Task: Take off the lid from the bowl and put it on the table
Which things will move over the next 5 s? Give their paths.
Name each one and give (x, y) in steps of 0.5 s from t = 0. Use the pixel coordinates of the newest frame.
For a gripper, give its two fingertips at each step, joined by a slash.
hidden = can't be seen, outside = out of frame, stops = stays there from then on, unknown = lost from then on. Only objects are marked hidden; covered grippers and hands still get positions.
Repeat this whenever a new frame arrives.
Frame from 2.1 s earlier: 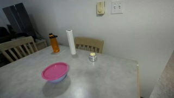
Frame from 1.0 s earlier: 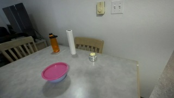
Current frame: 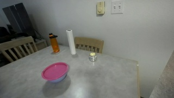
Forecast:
gripper: outside (2, 20)/outside (16, 32)/(13, 32) (25, 42)/(22, 41) (37, 48)/(30, 45) (37, 48)/(31, 46) (42, 56)/(40, 53) (47, 64)/(46, 58) (47, 64)/(49, 57) (45, 65)/(48, 61) (46, 64)/(48, 62)

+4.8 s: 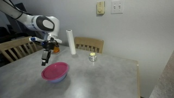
pink plastic lid: (55, 71) (55, 71) (55, 71) (55, 71) (55, 71) (55, 71) (55, 71) (52, 70) (48, 63) (47, 57) (48, 61)
gripper: (44, 66)/(46, 63) (49, 62)/(51, 61) (53, 62)/(55, 59) (54, 64)/(56, 61) (55, 65)/(57, 62) (56, 65)/(56, 64) (56, 65)/(56, 64) (54, 63)/(54, 63) (47, 56)/(47, 56) (44, 51)/(44, 51) (46, 55)/(45, 54)

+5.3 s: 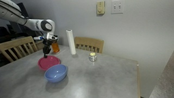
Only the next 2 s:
pink plastic lid: (49, 63) (50, 65) (51, 67) stops
gripper: (46, 58)/(45, 58) (45, 58)/(44, 58) (46, 54)/(42, 53) (45, 44)/(40, 43) (42, 40)/(37, 40)

